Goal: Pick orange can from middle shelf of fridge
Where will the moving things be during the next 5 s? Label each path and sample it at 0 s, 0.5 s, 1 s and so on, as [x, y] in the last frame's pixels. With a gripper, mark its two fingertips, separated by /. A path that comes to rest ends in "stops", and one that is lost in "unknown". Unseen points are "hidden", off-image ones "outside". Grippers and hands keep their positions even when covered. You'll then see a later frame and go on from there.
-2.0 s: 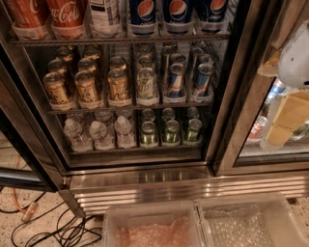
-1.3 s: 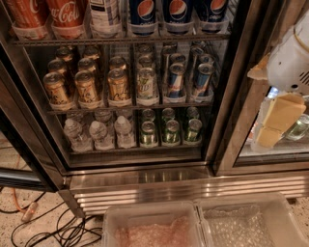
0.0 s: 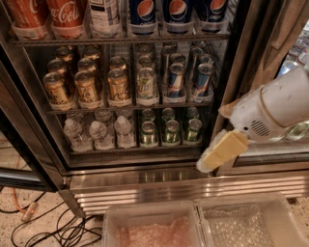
robot gripper: [200, 168]/[219, 110] [167, 159]/[191, 108] [164, 154]/[190, 105] [148, 162]/[176, 116] [123, 170]/[154, 131] [96, 167]/[127, 126] [70, 164]/[101, 122] [59, 160]/[94, 116] [58, 160]/[96, 116] [40, 157]/[84, 115] [25, 149]/[75, 110]

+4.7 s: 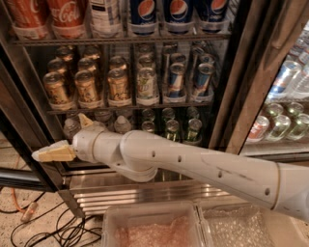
robot gripper: [33, 155]/[79, 114] [20, 146]/[73, 108] [16, 140]/[72, 105] [15, 134]/[74, 103] [14, 128]/[76, 101] [15, 125]/[73, 101] [16, 121]/[71, 101] [17, 118]/[70, 100] [27, 112]/[64, 101] [38, 109]/[66, 101] [41, 105]/[68, 97]

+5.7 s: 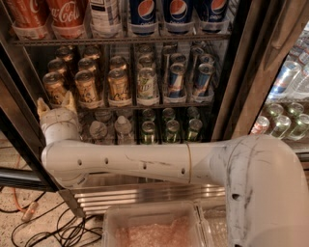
orange can: [57, 90] [57, 90] [57, 90] [57, 90] [57, 90] [56, 88] [56, 83] [55, 79] [54, 75] [53, 78] [57, 84]
robot gripper: [40, 98]/[69, 92] [42, 96]/[70, 89] [45, 93]/[72, 87] [45, 92]/[71, 87] [44, 92]/[71, 86] [43, 90]/[70, 84] [42, 85]/[70, 79] [42, 82]/[69, 75] [41, 78]/[69, 71] [38, 83]/[68, 75] [41, 90]/[72, 80]

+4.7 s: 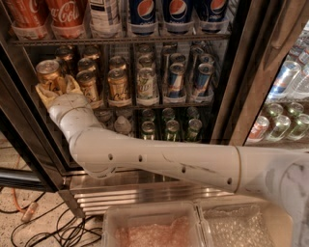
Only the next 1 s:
orange can: [53, 80] [58, 87] [64, 94]
robot gripper: [38, 85]/[68, 76] [42, 93]/[74, 82] [47, 101]/[80, 88]

